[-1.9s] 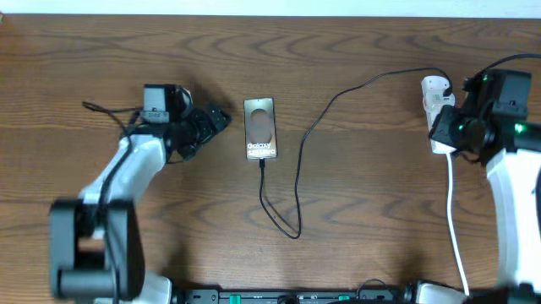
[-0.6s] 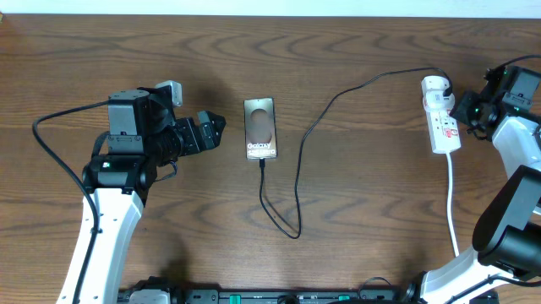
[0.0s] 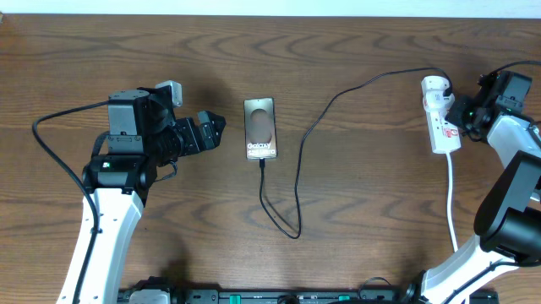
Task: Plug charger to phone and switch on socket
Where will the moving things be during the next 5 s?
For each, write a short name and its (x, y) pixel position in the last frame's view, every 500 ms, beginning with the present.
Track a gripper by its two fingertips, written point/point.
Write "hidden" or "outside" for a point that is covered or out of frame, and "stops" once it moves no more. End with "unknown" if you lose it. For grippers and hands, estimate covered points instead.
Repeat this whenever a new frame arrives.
robot's right gripper: (458, 112)/(458, 112) (457, 111)/(457, 111) (455, 109)/(455, 109) (453, 109)/(453, 109) (452, 108)/(452, 108) (451, 109)/(451, 109) (449, 109)/(449, 109) (448, 108)/(448, 108) (446, 111)/(446, 111) (373, 120)/(373, 120) (401, 108)/(428, 112)

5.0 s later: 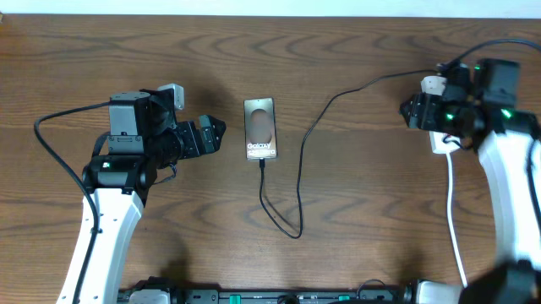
robot's left gripper: (187, 130)/(223, 125) (187, 136)/(223, 129) (187, 136)/(223, 130) (187, 136)/(223, 130) (149, 146)/(194, 140) (99, 194)/(151, 182) (116, 170)/(162, 160) (128, 178)/(172, 168) stops
robot's right gripper: (401, 108)/(428, 112) (410, 141)/(457, 145) (410, 160)/(458, 165) (410, 160)/(458, 165) (410, 160)/(458, 165) (410, 160)/(458, 165) (410, 160)/(458, 165) (410, 160)/(458, 165) (410, 160)/(458, 165) (410, 160)/(458, 165) (413, 160)/(463, 163)

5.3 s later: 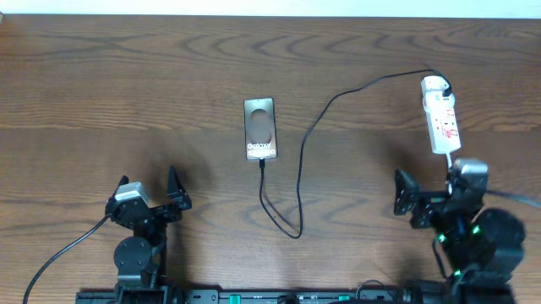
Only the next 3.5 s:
robot's right gripper: (398, 172)/(444, 171) (389, 175)/(429, 175) (384, 175)/(427, 171) stops

